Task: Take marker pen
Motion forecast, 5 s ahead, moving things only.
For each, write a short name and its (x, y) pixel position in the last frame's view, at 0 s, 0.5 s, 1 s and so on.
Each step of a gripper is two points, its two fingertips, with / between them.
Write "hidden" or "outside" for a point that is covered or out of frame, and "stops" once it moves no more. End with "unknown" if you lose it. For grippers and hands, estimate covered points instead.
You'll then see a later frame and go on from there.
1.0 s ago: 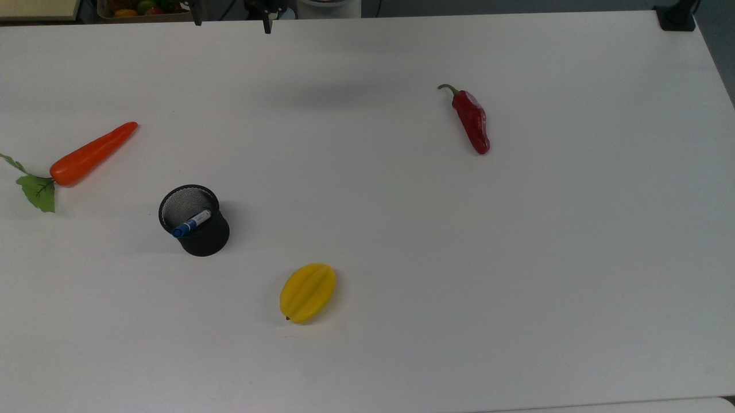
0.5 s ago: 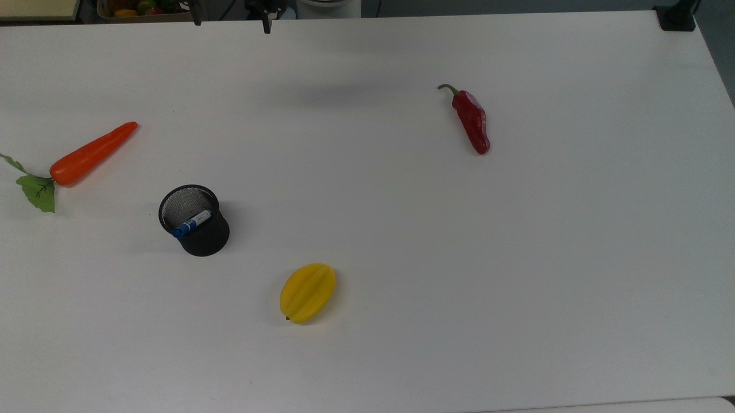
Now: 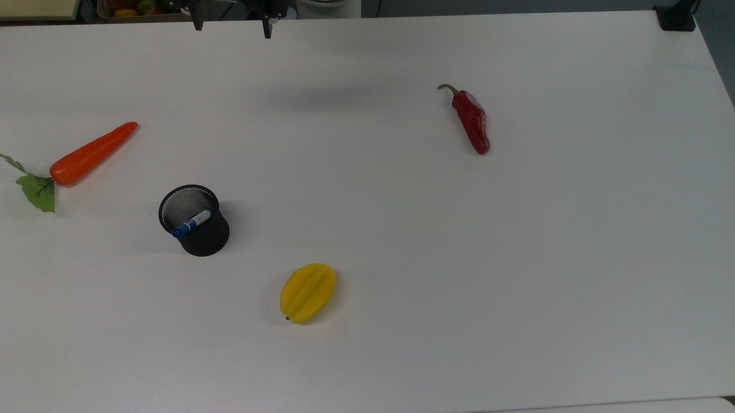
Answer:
blue and white marker pen: (194, 223) (194, 223) (194, 223) (194, 223) (194, 223) (194, 223) (194, 223) (193, 223) (191, 224) (181, 218) (154, 181)
gripper: (204, 28)/(266, 35) (204, 26)/(267, 33) (196, 61)/(259, 68) (182, 121)/(242, 133) (160, 172)/(216, 186) (142, 211)/(196, 226) (150, 227)/(193, 239) (161, 234)/(183, 239) (167, 236)/(178, 238) (157, 229)/(168, 232) (125, 184)/(137, 187)

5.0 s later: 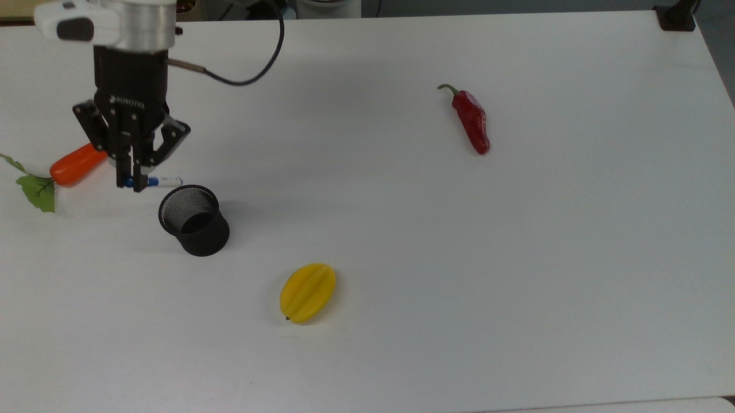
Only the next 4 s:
blue and white marker pen: (153, 181) (215, 139) (287, 107) (325, 93) (330, 120) (330, 149) (329, 153) stops
gripper: (125, 185)/(138, 188) (196, 151)/(208, 154) (295, 117)/(307, 118) (321, 111)/(332, 111) (326, 146)/(337, 146) (324, 162)/(342, 162) (306, 154)/(358, 156) (280, 78)/(340, 83) (247, 25)/(310, 30)

